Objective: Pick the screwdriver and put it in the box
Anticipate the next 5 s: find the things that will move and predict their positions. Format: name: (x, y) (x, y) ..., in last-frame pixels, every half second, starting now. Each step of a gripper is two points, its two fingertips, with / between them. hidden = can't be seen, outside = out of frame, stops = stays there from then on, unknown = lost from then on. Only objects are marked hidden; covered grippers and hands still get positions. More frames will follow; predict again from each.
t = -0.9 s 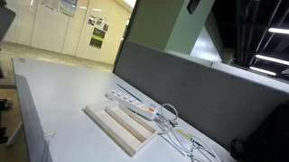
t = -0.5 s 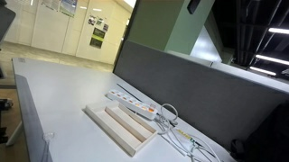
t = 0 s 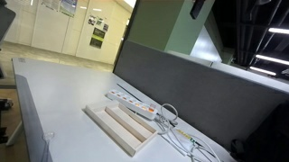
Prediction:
gripper: (246, 17)/(196, 16) (232, 64)/(194, 60) (194, 99)/(170, 87) (194, 100)/(169, 89) (180, 128)/(164, 109) (163, 152)/(154, 128) (154, 160)/(148, 136) outside/(152, 148) outside/(150, 155) outside/(148, 154) outside/(146, 157)

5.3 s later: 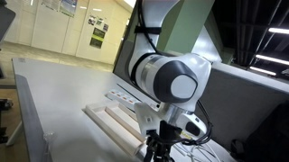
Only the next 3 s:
screwdriver with red cap: hidden hidden hidden (150, 134) (140, 129) (134, 130) (134, 131)
gripper: outside outside outside/(153, 158) (155, 135)/(153, 130) (141, 133)/(140, 128) (135, 134)/(135, 130) (135, 135)/(135, 128)

